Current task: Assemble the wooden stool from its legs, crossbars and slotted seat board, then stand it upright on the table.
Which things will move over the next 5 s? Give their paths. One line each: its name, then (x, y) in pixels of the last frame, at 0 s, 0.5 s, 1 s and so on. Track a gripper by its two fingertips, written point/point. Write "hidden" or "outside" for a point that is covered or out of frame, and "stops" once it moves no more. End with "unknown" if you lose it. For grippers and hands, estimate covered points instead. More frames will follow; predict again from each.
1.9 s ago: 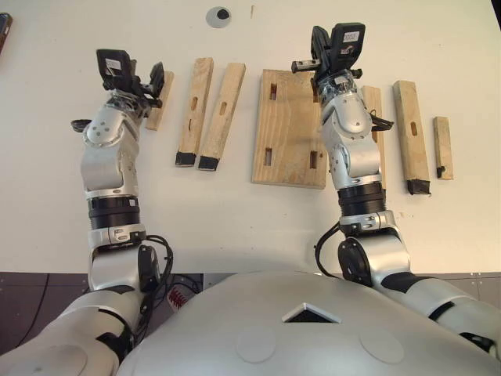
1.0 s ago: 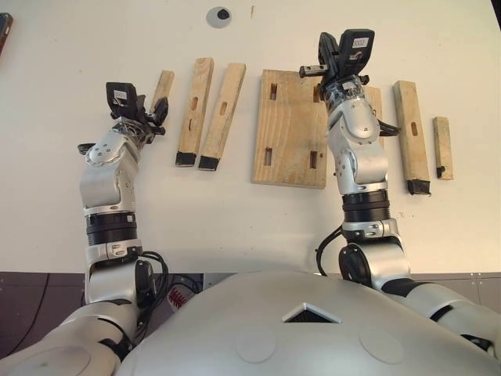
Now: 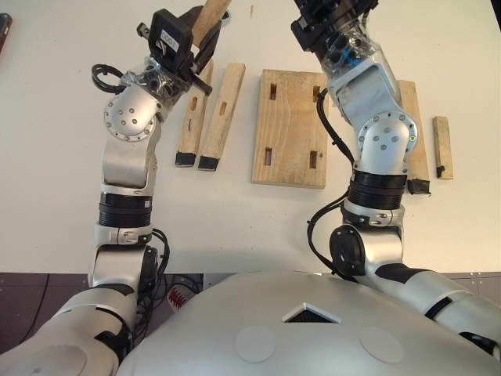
short wooden crossbar: (207, 17) (249, 19) (252, 20) (400, 2) (436, 66) (454, 106) (442, 108) (431, 109) (435, 111) (437, 111) hidden
wooden leg with black tip: (412, 136) (412, 136) (412, 136) (412, 136) (412, 136) (411, 135) (407, 135) (402, 135) (403, 136) (404, 137) (406, 64)
left gripper: (202, 6)/(220, 21) (240, 8)/(258, 28) (243, 11)/(261, 31) (224, 2)/(254, 31) (188, 18)/(208, 32) (167, 28)/(182, 32) (169, 29)/(183, 33) (171, 30)/(185, 33) (163, 34)/(177, 36) (161, 36)/(175, 38) (185, 15)/(204, 16)
right gripper: (286, 0)/(309, 0) (283, 0)/(301, 0) (288, 0)/(304, 0) outside outside (467, 94)/(481, 91) (437, 110)/(456, 106) (407, 125)/(430, 121) (395, 143)/(420, 135) (395, 159)/(421, 150) (395, 86)/(423, 78)

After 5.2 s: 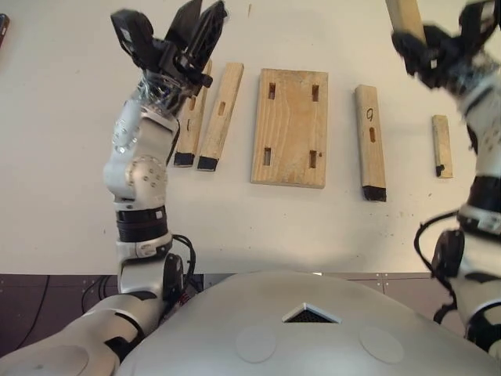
short wooden crossbar: hidden hidden hidden hidden hidden (301, 85) (302, 107) (289, 177) (290, 190) (290, 193) (285, 214)
wooden leg with black tip: (407, 16) (356, 12) (345, 12) (318, 27) (284, 52) (250, 77) (253, 92) (242, 106) (259, 119) (261, 128) (250, 156)
slotted wooden seat board: (291, 128) (291, 128) (291, 128) (291, 128) (291, 128) (291, 128) (292, 128) (293, 128) (295, 129) (297, 129) (285, 137)
left gripper: (200, 0)/(222, 2) outside outside outside outside (263, 11)/(282, 39) (269, 33)/(283, 63) (261, 65)/(264, 101) (284, 90)/(284, 125) (286, 102)/(287, 137) (244, 152)/(250, 180)
right gripper: (394, 34)/(423, 26) (347, 4)/(366, 0) (331, 21)/(352, 7) (359, 24)/(381, 8) (407, 12)/(428, 4) (456, 0)/(476, 0) (446, 0)/(468, 0) (431, 0)/(450, 0) (364, 55)/(370, 45) (334, 134)/(332, 101) (326, 176)/(317, 144)

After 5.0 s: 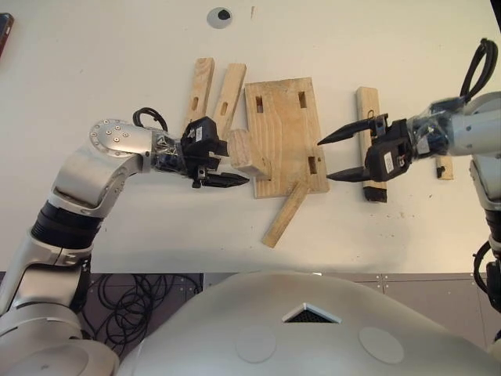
short wooden crossbar: (285, 214) (285, 214) (283, 216) (290, 174) (342, 51) (348, 27) (335, 9) (319, 121) (305, 113) (295, 114) (289, 116)
wooden leg with black tip: (250, 156) (250, 156) (250, 155) (249, 128) (249, 98) (241, 102) (233, 94) (233, 94) (236, 103) (236, 100) (233, 98)
slotted wooden seat board: (285, 137) (285, 137) (284, 137) (286, 130) (290, 115) (289, 116) (285, 118) (284, 118) (287, 118) (287, 118) (282, 118)
left gripper: (244, 152)/(250, 180) (237, 129)/(246, 160) (241, 124)/(246, 157) (233, 111)/(245, 141) (185, 0)/(213, 9) (268, 70)/(285, 92) outside outside (262, 0)/(292, 0) (250, 0)/(282, 0) (241, 0)/(272, 0)
right gripper: (326, 176)/(317, 144) (313, 204)/(305, 181) (297, 206)/(288, 187) (313, 175)/(307, 161) (343, 86)/(366, 77) (337, 41)/(360, 44) (332, 0)/(352, 0) (337, 134)/(347, 117) (327, 120)/(334, 101) (312, 121)/(319, 104) (304, 126)/(310, 109)

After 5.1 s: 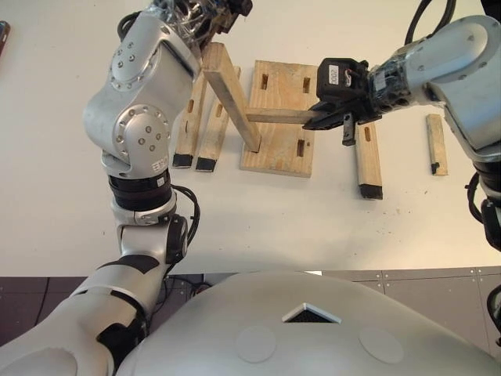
short wooden crossbar: (288, 117) (283, 116) (291, 140) (295, 164) (295, 164) (295, 164) (310, 133) (322, 98) (299, 112) (296, 115) (293, 117)
wooden leg with black tip: (233, 98) (228, 98) (234, 115) (234, 115) (234, 115) (234, 115) (252, 96) (252, 98) (246, 100) (243, 100) (238, 101)
slotted wooden seat board: (281, 117) (277, 113) (283, 119) (283, 119) (283, 119) (283, 119) (293, 104) (282, 102) (280, 103) stops
left gripper: (239, 0)/(270, 0) (237, 1)/(269, 2) (264, 5)/(296, 10) (264, 5)/(295, 10) (268, 9)/(300, 16) (268, 7)/(299, 14) (265, 5)/(296, 11) (259, 4)/(291, 10) (252, 4)/(283, 9) (253, 2)/(283, 4) (253, 0)/(283, 1)
right gripper: (302, 127)/(308, 110) (288, 123)/(292, 104) (260, 125)/(259, 105) (305, 128)/(307, 103) (318, 170)/(316, 145) (312, 164)/(309, 148) (329, 141)/(330, 125) (337, 117)/(346, 101) (305, 135)/(318, 120) (304, 132)/(313, 113) (306, 120)/(311, 96)

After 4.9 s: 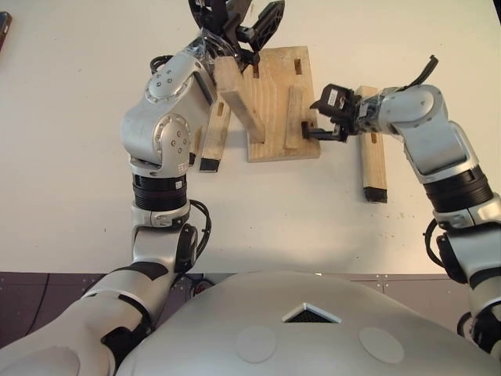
short wooden crossbar: (294, 117) (289, 120) (289, 120) (297, 123) (307, 129) (315, 134) (314, 138) (317, 137) (317, 112) (306, 88) (292, 88)
wooden leg with black tip: (240, 100) (230, 103) (231, 103) (243, 103) (245, 103) (236, 104) (221, 106) stops
slotted wooden seat board: (279, 104) (276, 107) (276, 107) (284, 108) (285, 108) (280, 108) (270, 109) stops
left gripper: (254, 0)/(283, 1) (252, 0)/(282, 2) (245, 0)/(276, 0) (240, 7)/(271, 5) (242, 9)/(272, 6) (238, 10)/(267, 7) (234, 5)/(263, 4) (237, 1)/(266, 1) (232, 0)/(261, 0) (209, 0)/(238, 0) outside
right gripper: (303, 129)/(310, 107) (317, 85)/(317, 52) (305, 124)/(293, 101) (310, 128)/(294, 109) (318, 126)/(310, 115) (326, 125)/(324, 114) (325, 127)/(324, 112) (321, 141)/(320, 123) (320, 122)/(324, 105) (312, 95)/(318, 75) (301, 92)/(307, 72)

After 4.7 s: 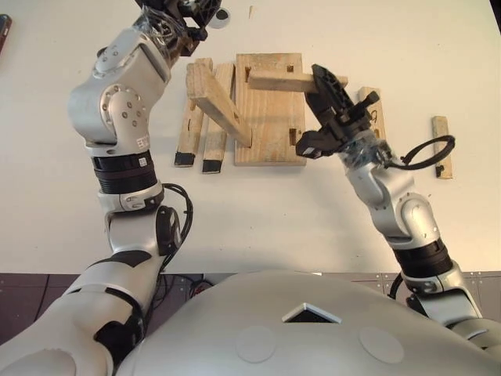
short wooden crossbar: (297, 81) (288, 92) (278, 103) (270, 112) stops
wooden leg with black tip: (219, 106) (217, 107) (214, 108) stops
left gripper: (197, 0)/(225, 0) outside outside outside outside outside outside (150, 25)/(182, 17) (169, 107)/(195, 101) (169, 112)/(191, 112) (167, 60)/(185, 65)
right gripper: (307, 86)/(314, 65) (298, 97)/(302, 76) (288, 107)/(290, 87) (280, 118)/(279, 99) (273, 130)/(272, 114) (266, 142)/(265, 129) (272, 146)/(272, 132) (323, 129)/(342, 113) (390, 25)/(420, 22) (422, 0)/(447, 0) (420, 0)/(444, 0)

